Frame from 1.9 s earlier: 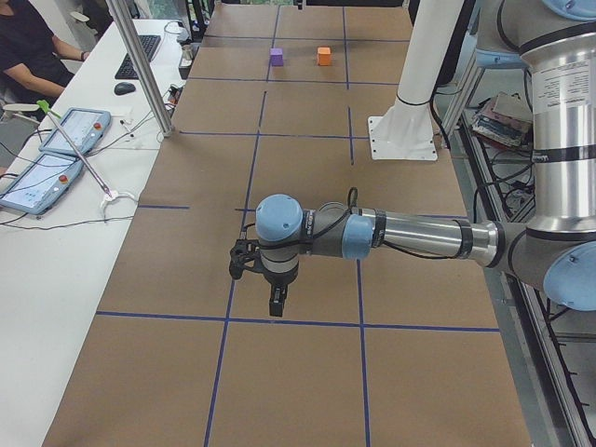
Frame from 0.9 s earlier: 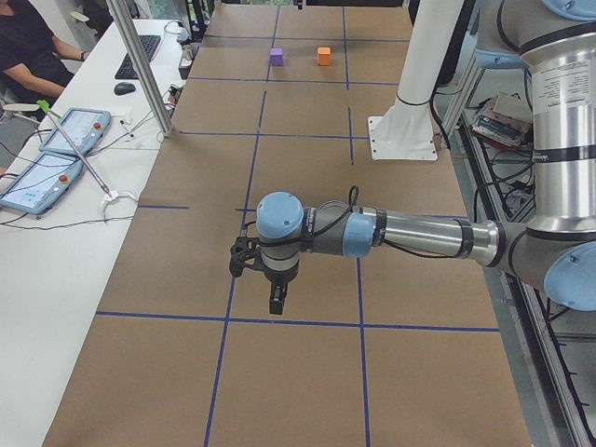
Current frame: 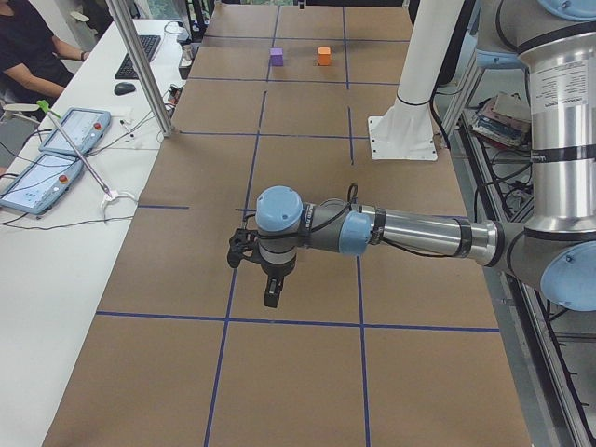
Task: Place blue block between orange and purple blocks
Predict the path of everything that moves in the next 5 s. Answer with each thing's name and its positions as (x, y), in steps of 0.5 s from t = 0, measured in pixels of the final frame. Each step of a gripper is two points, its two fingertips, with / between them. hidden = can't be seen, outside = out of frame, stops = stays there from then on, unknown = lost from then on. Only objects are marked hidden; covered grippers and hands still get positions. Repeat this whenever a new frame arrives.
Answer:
light blue block: hidden hidden (280, 238) (280, 238) (280, 238) (280, 238) (281, 201) (282, 154) (285, 129) stops
robot's left gripper: (274, 302)/(281, 270) (277, 282)/(283, 252) (287, 247)/(289, 223) (289, 241)/(290, 220) (284, 243)/(286, 222) (280, 246)/(283, 226) (267, 215)/(270, 203) (275, 152)/(279, 143) (283, 132)/(286, 124) (286, 133)/(289, 125) (282, 130)/(287, 116)

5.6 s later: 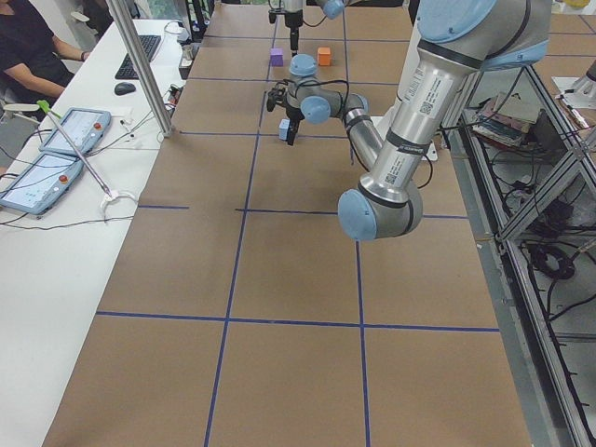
light blue block: (288, 130) (288, 130) (288, 130) (288, 130) (290, 121) (298, 83) (303, 61) (306, 56) stops
robot's left gripper: (290, 144)/(296, 127) (302, 162)/(307, 144) stops
robot's right gripper: (294, 57)/(295, 49) (294, 102)/(298, 92) (283, 127)/(289, 116) (282, 134)/(288, 122) (283, 127)/(287, 120) (294, 86)/(296, 80) (304, 57)/(304, 50) (306, 54)/(306, 48) (304, 57)/(304, 50) (300, 59)/(300, 53) (297, 55)/(298, 46)

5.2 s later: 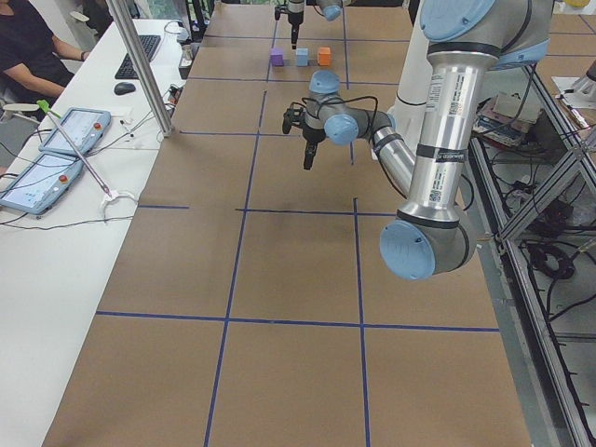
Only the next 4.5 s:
robot's left gripper: (307, 169)/(311, 150) (303, 198)/(311, 180) (291, 233)/(304, 212) (289, 260)/(300, 233) (289, 288)/(296, 257) (293, 300)/(299, 267) (293, 298)/(298, 266) (290, 305)/(297, 273) (287, 309)/(295, 276) (285, 308)/(293, 275)
robot's right gripper: (294, 48)/(296, 38) (293, 17)/(294, 9) (302, 2)/outside outside outside stops

